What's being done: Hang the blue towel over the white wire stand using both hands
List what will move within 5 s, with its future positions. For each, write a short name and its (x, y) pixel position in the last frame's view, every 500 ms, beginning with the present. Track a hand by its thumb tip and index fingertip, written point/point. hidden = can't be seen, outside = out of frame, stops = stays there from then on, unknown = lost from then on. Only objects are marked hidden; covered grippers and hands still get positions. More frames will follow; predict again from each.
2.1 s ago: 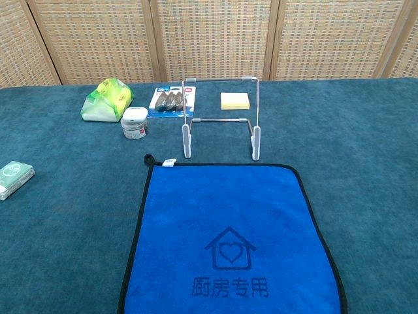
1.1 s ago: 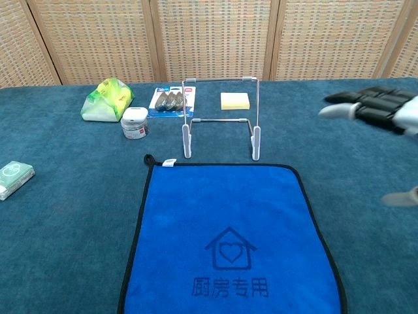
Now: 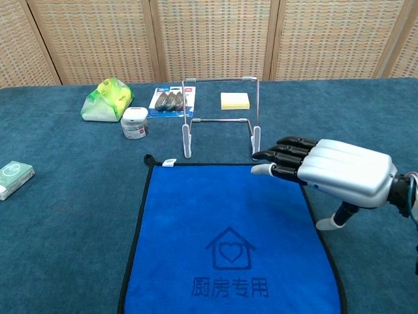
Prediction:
left robot hand: outside outside outside outside outside outside (74, 206)/(108, 176) (131, 222)/(164, 197) (130, 228)/(163, 207) (132, 231)/(165, 212) (142, 227)/(171, 213)
right robot hand: (317, 226)/(252, 171) (325, 222)/(256, 173) (317, 224)/(251, 181) (303, 224)/(242, 189) (291, 217)/(253, 200) (287, 210)/(266, 202) (286, 207)/(269, 201) (284, 203)/(266, 198) (284, 204)/(267, 198) (284, 205)/(267, 199) (280, 205)/(262, 199)

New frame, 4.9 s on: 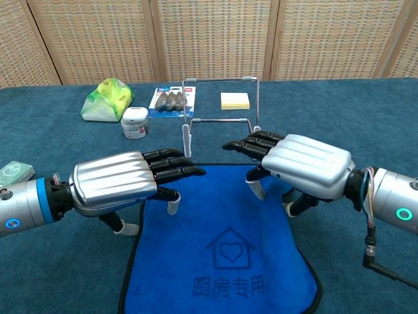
blue towel with black trim: (222, 234) (223, 234) (222, 233) (209, 218) (211, 158) (216, 100) (206, 61) (211, 70) (208, 88) (210, 97) (214, 91)
left robot hand: (139, 230)/(171, 213) (154, 218)/(172, 214) (154, 216)/(164, 214) (145, 181)/(160, 175) (148, 122)/(164, 111) (176, 60)/(190, 50) (173, 8)/(185, 0) (173, 26)/(182, 16) (170, 46)/(178, 37) (163, 63)/(171, 52) (152, 63)/(160, 52)
right robot hand: (280, 205)/(263, 199) (278, 205)/(260, 198) (276, 203)/(258, 197) (273, 182)/(252, 173) (263, 105)/(242, 94) (259, 41)/(239, 33) (253, 7)/(238, 0) (253, 21)/(242, 14) (253, 50)/(242, 43) (255, 59)/(245, 52) (272, 58)/(263, 50)

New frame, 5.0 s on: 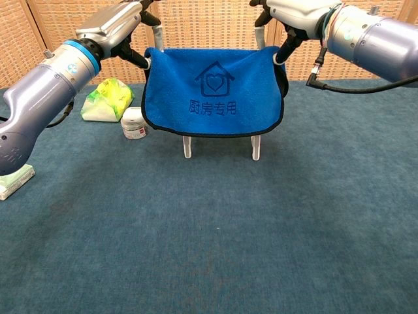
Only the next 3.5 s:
blue towel with black trim: (214, 91) (216, 104) (215, 111) (213, 113) (206, 113) (203, 114) stops
left robot hand: (152, 63)/(160, 52) (153, 76)/(160, 65) (151, 85)/(159, 74) (149, 88)/(156, 77) (145, 88)/(154, 77) (139, 100)/(154, 48) (109, 90)/(122, 22) outside
right robot hand: (272, 58)/(263, 50) (276, 73)/(265, 65) (276, 82)/(265, 73) (275, 84)/(263, 75) (270, 94)/(246, 44) (278, 96)/(251, 33) (312, 90)/(285, 20) (377, 104)/(353, 19)

